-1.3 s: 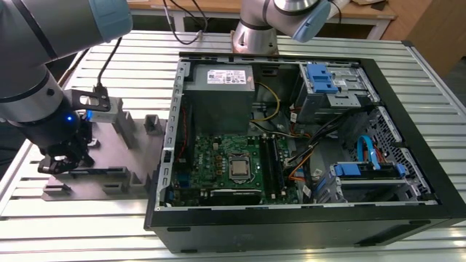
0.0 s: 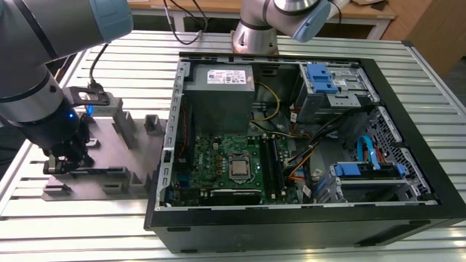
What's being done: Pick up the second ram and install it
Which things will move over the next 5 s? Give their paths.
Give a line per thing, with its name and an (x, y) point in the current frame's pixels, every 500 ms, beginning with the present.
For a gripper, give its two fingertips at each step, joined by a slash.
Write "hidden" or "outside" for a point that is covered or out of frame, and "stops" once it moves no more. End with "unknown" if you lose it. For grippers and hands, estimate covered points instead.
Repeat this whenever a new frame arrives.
gripper: (88, 163)/(88, 164) (88, 163)/(88, 164) (89, 160)/(86, 167) (90, 161)/(87, 170) (92, 163)/(89, 172) stops

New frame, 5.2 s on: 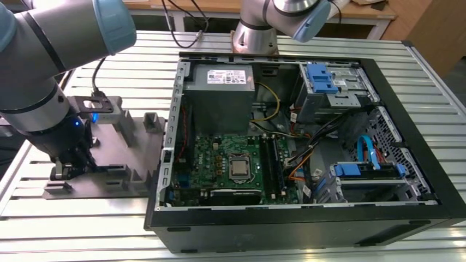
RAM stick: (90, 170) (89, 168) (87, 166) (85, 164) (84, 163) (82, 161) (81, 160) (80, 159) (79, 157) (77, 155) (75, 153)
gripper: (92, 168)/(91, 170) (92, 168)/(91, 170) (89, 165)/(89, 167) (87, 163)/(87, 164) (86, 161)/(85, 163) (84, 160)/(84, 161) (83, 158)/(83, 160) (82, 157)/(82, 159) (81, 156)/(80, 157) (79, 154)/(78, 155) (77, 151)/(77, 153)

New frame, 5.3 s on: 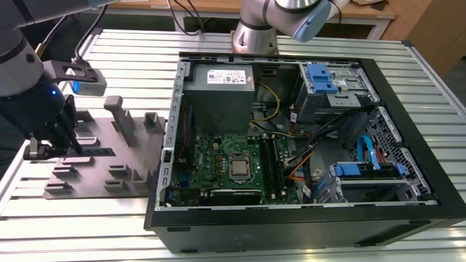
RAM stick: (74, 152) (73, 150) (71, 148) (69, 146) (67, 144) (65, 142) (63, 140) (61, 138) (59, 136) (57, 133) (54, 130)
gripper: (76, 150)/(76, 152) (75, 149)/(74, 150) (73, 147)/(72, 148) (71, 144)/(70, 146) (69, 143)/(69, 144) (67, 140)/(67, 142) (65, 138)/(65, 140) (64, 136)/(63, 138) (62, 134)/(61, 136) (60, 132)/(59, 134) (58, 129)/(57, 131)

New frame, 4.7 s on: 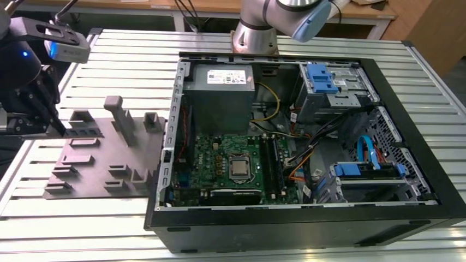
RAM stick: (56, 132) (52, 128) (48, 123) (44, 118) (39, 113) (33, 107) (33, 103) (42, 103) (50, 103) (58, 103) (69, 103)
gripper: (59, 131)/(59, 133) (56, 128)/(55, 129) (52, 123)/(51, 125) (46, 117)/(46, 118) (39, 108)/(38, 110) (32, 100)/(31, 102) (32, 100)/(31, 102) (36, 100)/(35, 102) (48, 100)/(47, 102) (60, 100)/(59, 102) (70, 100)/(70, 102)

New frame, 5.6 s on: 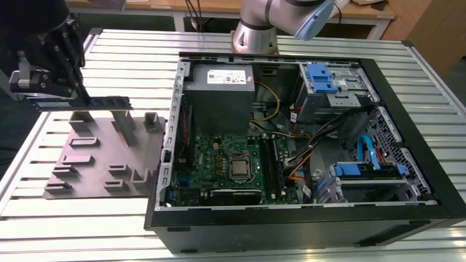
RAM stick: (80, 103) (90, 103) (99, 103) (108, 103) (117, 103) (127, 103) (136, 103) (145, 103) (152, 103) (158, 103) (165, 103)
gripper: (82, 100)/(81, 102) (92, 101)/(91, 103) (101, 101)/(100, 103) (110, 101)/(109, 103) (120, 101)/(119, 103) (129, 101)/(128, 103) (138, 101)/(137, 103) (146, 101)/(146, 102) (154, 100)/(153, 102) (160, 100)/(160, 102) (166, 99)/(166, 101)

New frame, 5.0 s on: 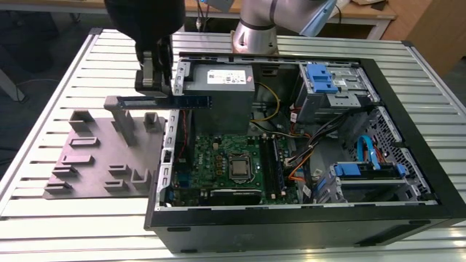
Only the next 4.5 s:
RAM stick: (165, 103) (170, 103) (177, 103) (186, 103) (199, 104) (213, 107) (226, 110) (235, 114) (237, 117) (238, 120)
gripper: (166, 99)/(166, 101) (172, 99)/(171, 101) (178, 99)/(178, 101) (188, 99)/(187, 101) (200, 100)/(200, 102) (214, 104)/(214, 106) (228, 107)/(228, 109) (237, 110)/(237, 112) (240, 114)/(240, 116) (240, 118)/(240, 120)

